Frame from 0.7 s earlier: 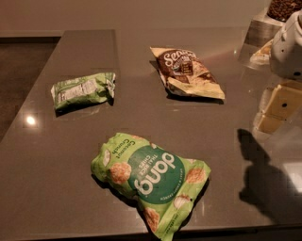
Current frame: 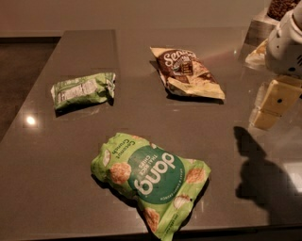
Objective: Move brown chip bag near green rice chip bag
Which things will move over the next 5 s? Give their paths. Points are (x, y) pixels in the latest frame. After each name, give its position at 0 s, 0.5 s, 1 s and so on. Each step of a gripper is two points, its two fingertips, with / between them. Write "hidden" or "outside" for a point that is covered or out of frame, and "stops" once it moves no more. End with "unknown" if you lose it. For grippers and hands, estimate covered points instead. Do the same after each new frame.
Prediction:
brown chip bag: (187, 74) (187, 74) (187, 74) (187, 74) (187, 74) (187, 72) (186, 72) (184, 74) (182, 79) (174, 85) (173, 89)
robot gripper: (255, 129)/(247, 62) (227, 117)/(230, 58) (201, 106)/(216, 56) (190, 100)/(209, 60) (183, 96)/(203, 64) (182, 95)/(201, 66) (183, 92)/(195, 72) (184, 89)/(190, 78) (184, 89)/(188, 81) (181, 95)/(186, 86) (185, 100)/(189, 91)

